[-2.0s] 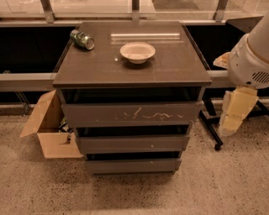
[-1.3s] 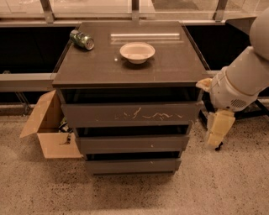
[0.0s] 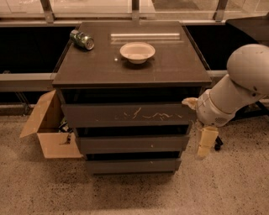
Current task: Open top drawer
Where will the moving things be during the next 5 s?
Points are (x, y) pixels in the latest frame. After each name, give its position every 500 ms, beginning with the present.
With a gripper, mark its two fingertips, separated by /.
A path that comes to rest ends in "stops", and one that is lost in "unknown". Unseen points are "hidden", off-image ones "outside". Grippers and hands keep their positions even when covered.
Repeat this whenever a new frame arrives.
robot gripper with yellow fingers: (182, 102)/(199, 158) (176, 105)/(194, 157) (170, 108)/(189, 156) (168, 103)/(186, 150) (166, 100)/(182, 146) (164, 97)/(178, 143) (162, 98)/(174, 139) (160, 100)/(168, 134) (161, 105)/(164, 126) (161, 107)/(163, 121) (161, 109)/(165, 123)

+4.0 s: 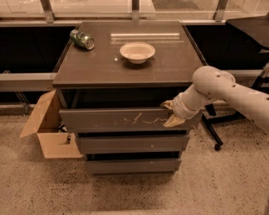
gray drawer with scratched front: (132, 109) (132, 110) (132, 111) (132, 111) (132, 112) (132, 112) (132, 112) (132, 112) (132, 113) (132, 116) (132, 120)
robot gripper with yellow fingers: (161, 105)/(164, 126) (161, 107)/(163, 121) (161, 109)/(165, 123) (162, 110)/(167, 128) (162, 110)/(169, 133) (161, 101)/(174, 139) (158, 101)/(175, 142) (155, 105)/(172, 143) (153, 111)/(164, 142) (152, 116)/(159, 137) (151, 124)/(156, 135)

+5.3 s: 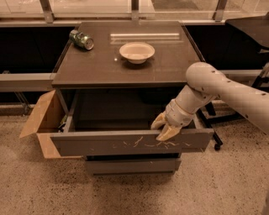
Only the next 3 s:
gray drawer with scratched front: (132, 123) (132, 127) (133, 131) (133, 134) stops
robot gripper with yellow fingers: (151, 128)/(157, 139) (153, 136)/(157, 147) (155, 142)/(159, 153) (157, 147)/(161, 158) (160, 150)/(162, 161) (161, 148)/(165, 163) (164, 141)/(171, 168)

